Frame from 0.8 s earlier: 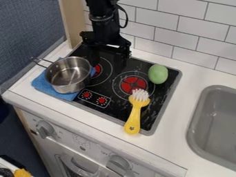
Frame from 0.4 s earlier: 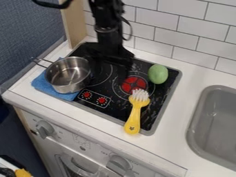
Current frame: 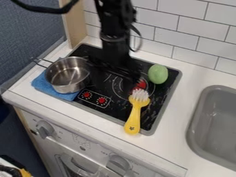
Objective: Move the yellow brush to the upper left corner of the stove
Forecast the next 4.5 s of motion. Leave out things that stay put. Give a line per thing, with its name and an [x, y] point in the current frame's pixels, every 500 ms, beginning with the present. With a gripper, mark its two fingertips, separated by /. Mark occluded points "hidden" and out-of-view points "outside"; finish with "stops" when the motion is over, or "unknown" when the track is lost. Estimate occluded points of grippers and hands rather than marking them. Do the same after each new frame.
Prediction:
yellow brush: [136, 111] [137, 109] [139, 107] [139, 105] [138, 105] [138, 105] [117, 67] [96, 42] [91, 43] [91, 47]
black robot gripper: [98, 89]/[126, 96] [104, 97]/[133, 102] [109, 105]/[139, 107] [115, 112]/[144, 112] [121, 112]/[145, 114] [128, 112]/[146, 115] [110, 74]/[124, 76] [88, 45]/[99, 48] [83, 47]/[95, 50] [82, 52]/[97, 56]

